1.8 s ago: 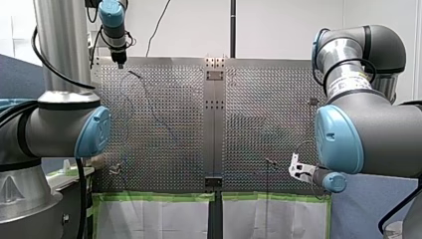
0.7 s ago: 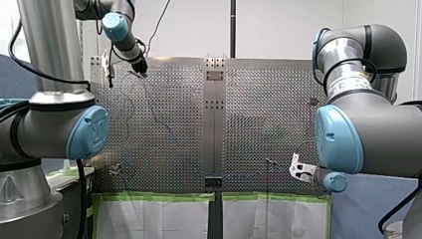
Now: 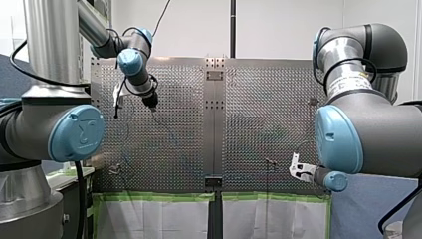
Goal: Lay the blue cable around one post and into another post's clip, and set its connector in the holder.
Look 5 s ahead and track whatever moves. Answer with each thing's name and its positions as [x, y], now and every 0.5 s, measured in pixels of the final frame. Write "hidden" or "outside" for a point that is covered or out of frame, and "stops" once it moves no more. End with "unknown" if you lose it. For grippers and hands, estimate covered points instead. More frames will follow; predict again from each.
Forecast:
robot's left gripper: [155, 105] [161, 129] [178, 137] [201, 136] [218, 141] [216, 146] [218, 155] [216, 170] [209, 180] [215, 180] [222, 172]

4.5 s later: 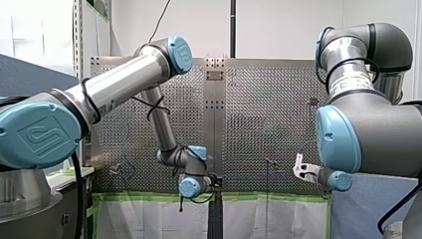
robot's left gripper: [215, 180] [222, 172] [221, 180] [221, 175] [217, 174] [215, 173] [215, 173] [215, 173] [220, 172] [232, 167] [239, 174]
robot's right gripper: [303, 170] [303, 170] [304, 170] [304, 170] [304, 170] [304, 170] [304, 170] [304, 170] [307, 170] [318, 162] [327, 156]

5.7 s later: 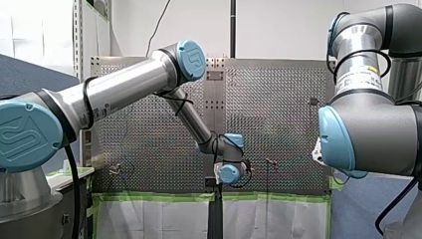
robot's left gripper: [248, 166] [245, 166] [245, 168] [248, 168] [250, 164] [250, 160] [246, 160] [242, 171] [244, 174] [248, 163] [247, 159]
robot's right gripper: [326, 155] [326, 156] [327, 160] [326, 160] [327, 159] [327, 157] [327, 157] [324, 161] [325, 167] [327, 158] [329, 155]

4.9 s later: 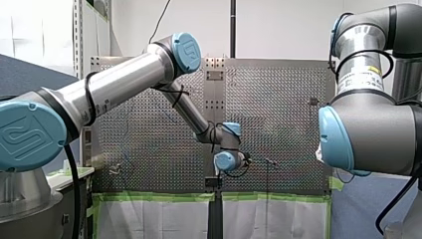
robot's left gripper: [248, 159] [244, 158] [243, 164] [240, 165] [238, 164] [241, 164] [242, 169] [240, 166] stops
robot's right gripper: [329, 155] [329, 155] [327, 155] [326, 154] [325, 154] [322, 154] [322, 155] [321, 162] [322, 159] [323, 161] [322, 164]

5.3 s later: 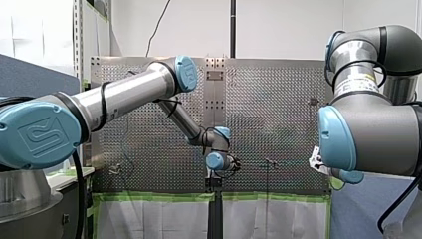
robot's left gripper: [238, 165] [241, 170] [243, 166] [253, 170] [269, 162] [272, 161] [265, 160] [258, 160] stops

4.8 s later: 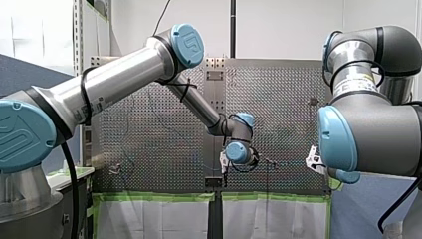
blue cable: [202, 162] [202, 162] [202, 162] [202, 159] [201, 155] stops
robot's left gripper: [255, 159] [255, 159] [254, 159] [252, 156] [253, 144] [250, 129] [240, 116] [236, 104] [228, 92] [215, 107] [205, 132]

